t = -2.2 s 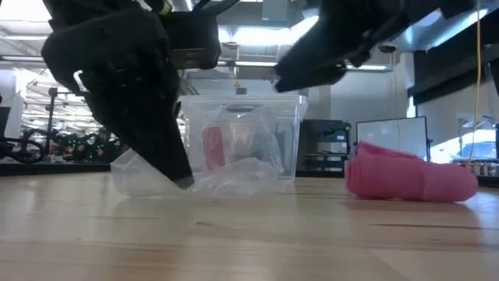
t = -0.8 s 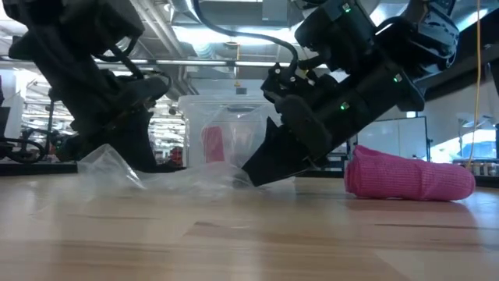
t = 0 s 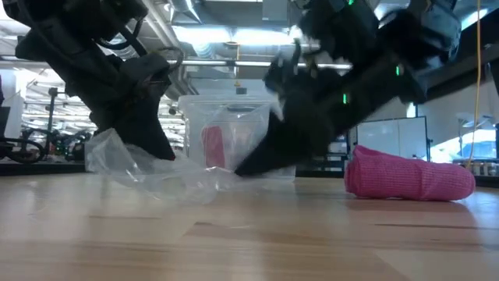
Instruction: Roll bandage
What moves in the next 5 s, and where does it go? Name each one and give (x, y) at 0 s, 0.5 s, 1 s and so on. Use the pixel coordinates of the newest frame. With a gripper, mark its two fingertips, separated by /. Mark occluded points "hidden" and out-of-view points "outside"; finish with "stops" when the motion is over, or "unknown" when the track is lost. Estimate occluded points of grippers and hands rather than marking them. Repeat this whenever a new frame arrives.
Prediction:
clear plastic zip bag: (165, 172) (212, 125) (210, 119) (212, 120) (217, 124) (219, 124) (220, 126) (217, 121) (230, 123) stops
robot's left gripper: (170, 163)/(172, 162) (217, 74)/(217, 74) (222, 61)/(222, 61) (222, 44)/(223, 39) (231, 57)/(234, 48) (238, 51)/(238, 50) (238, 51)/(238, 51) (236, 46)/(236, 46) (230, 43)/(230, 43) (233, 43)/(233, 43) (234, 43)/(234, 43)
robot's right gripper: (235, 172)/(246, 172) (233, 35)/(237, 61) (234, 40)/(234, 49) (237, 52)/(237, 55) (237, 52)/(237, 54) (237, 52)/(237, 55) (240, 61)/(240, 63) (263, 93)/(262, 95) (318, 129)/(316, 130) (287, 60)/(280, 73) (281, 76)/(277, 82)

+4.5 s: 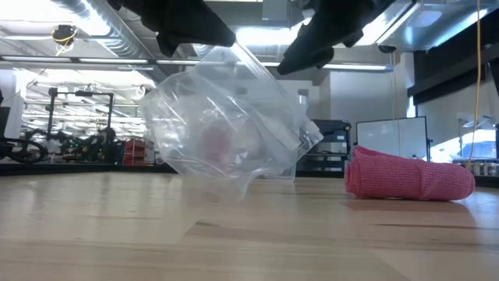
clear plastic zip bag: (228, 121) (229, 121) (228, 121) (225, 120) (224, 120) (225, 121) (224, 119) (228, 113) (232, 108) stops
robot's left gripper: (233, 43)/(233, 43) (234, 43)/(234, 43) (233, 44)/(233, 44) (233, 44)/(233, 44) (233, 44)/(233, 44) (233, 44)/(233, 44) (228, 45)/(228, 45) outside (234, 53)/(242, 39) (232, 65)/(240, 53) (231, 74)/(234, 70)
robot's right gripper: (287, 60)/(280, 73) (281, 76)/(277, 82) (282, 77)/(277, 84) (278, 67)/(274, 76) (274, 91)/(271, 96) (258, 76)/(256, 82) (261, 97)/(261, 97) (245, 44)/(245, 44) (244, 75)/(244, 75) stops

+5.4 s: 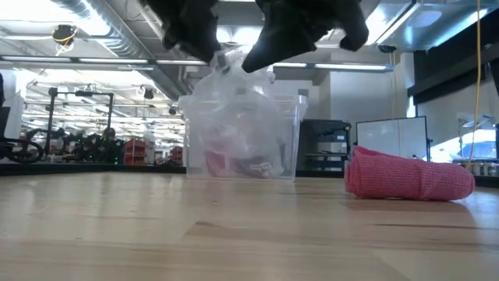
clear plastic zip bag: (236, 109) (235, 115) (229, 121) (236, 122) (243, 119) (247, 116) (238, 112) (238, 115) (224, 116) (226, 122) (229, 118)
robot's left gripper: (227, 72)/(227, 72) (230, 59)/(230, 59) (230, 74)/(230, 74) (230, 74)/(230, 74) (231, 74)/(231, 74) (235, 70)/(235, 70) (242, 63)/(242, 62) (240, 65)/(240, 65) (239, 64)/(239, 64) (234, 71)/(235, 71) (236, 67)/(236, 67)
robot's right gripper: (248, 67)/(248, 67) (259, 129)/(259, 129) (245, 119)/(244, 118) (300, 61)/(286, 68) (385, 104)/(360, 104) outside (252, 115)/(243, 106) (269, 129)/(252, 123) (244, 124)/(238, 115) (281, 157)/(257, 156) (239, 115)/(231, 110)

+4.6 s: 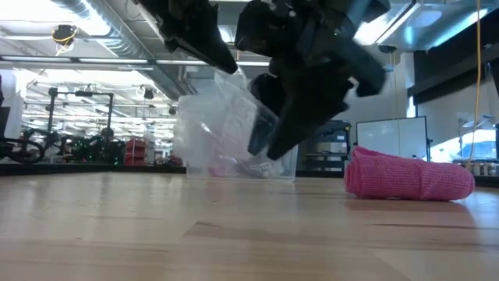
rolled pink bandage: (409, 176) (409, 176) (409, 176) (409, 176) (407, 177) (400, 144) (390, 88) hidden hidden hidden (281, 9)
clear plastic zip bag: (227, 124) (230, 116) (229, 114) (230, 99) (228, 113) (227, 119) (227, 119) (263, 77) (269, 67) (269, 40) (269, 8)
robot's left gripper: (235, 70)/(235, 70) (236, 68)/(236, 68) (236, 68)/(236, 68) (237, 50)/(237, 50) (236, 69)/(236, 69) (236, 70)/(236, 70) (237, 69)/(237, 69) (267, 24)/(267, 24) (276, 8)/(276, 8) outside outside
robot's right gripper: (273, 158)/(254, 153) (242, 108)/(233, 104) (265, 36)/(254, 38) (352, 74)/(337, 76) (383, 146)/(366, 147) (376, 203)/(361, 189) (352, 104)/(346, 105) outside outside outside outside

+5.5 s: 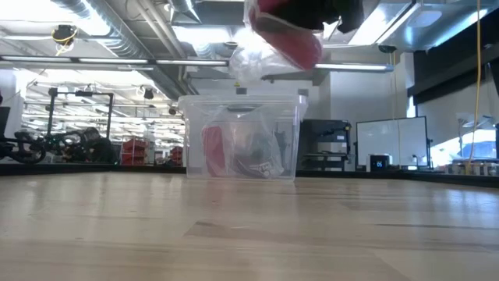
rolled pink bandage: (286, 33) (276, 62) (267, 83) (260, 86) (269, 78) (268, 80) (266, 82) (280, 60) (268, 77) (273, 104) (278, 130)
clear plastic zip bag: (274, 33) (260, 80) (259, 103) (254, 103) (263, 94) (263, 94) (259, 95) (277, 68) (264, 71) (269, 93) (274, 116)
robot's left gripper: outside (270, 4)/(270, 4) (246, 48)/(246, 48) (260, 32)/(260, 32) (261, 30)/(261, 30) (262, 32)/(262, 32) (262, 33)/(262, 33) (262, 36)/(262, 36) (261, 19)/(261, 19) (248, 11)/(251, 2) (214, 67)/(217, 60)
robot's right gripper: (258, 36)/(258, 33) (256, 60)/(259, 65) (260, 25)/(259, 42) (243, 73)/(244, 73) (273, 55)/(272, 56) (291, 47)/(279, 46) (279, 75)/(278, 74) (289, 25)/(289, 25) (289, 31)/(289, 31) (290, 41)/(290, 41) (283, 50)/(283, 51)

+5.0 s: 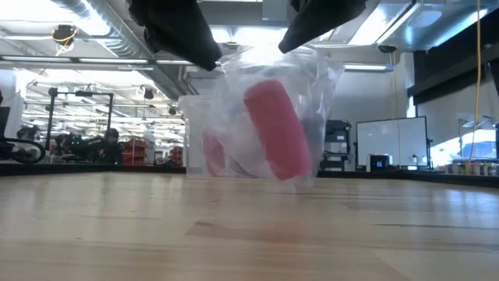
rolled pink bandage: (278, 130) (279, 133) (261, 130) (288, 101) (292, 93) (287, 104) (242, 131) (244, 118) (257, 108) (271, 127) (284, 133)
clear plastic zip bag: (274, 116) (275, 117) (267, 113) (285, 93) (288, 90) (279, 94) (241, 106) (243, 94) (255, 84) (271, 91) (271, 94)
robot's left gripper: (214, 67)/(217, 60) (234, 79)/(238, 73) (242, 67)/(242, 67) (261, 45)/(261, 45) (267, 36)/(267, 36) (264, 18)/(264, 18) (227, 34)/(227, 34) (219, 15)/(219, 15) (228, 3)/(228, 3) (211, 25)/(211, 22) outside
robot's right gripper: (283, 50)/(283, 51) (283, 50)/(283, 50) (314, 44)/(309, 47) (294, 6)/(290, 12) (260, 50)/(262, 46) (259, 53)/(259, 52) (304, 8)/(292, 14) (373, 47)/(356, 60) (332, 55)/(323, 64) (325, 59)/(324, 60) (316, 54)/(316, 54)

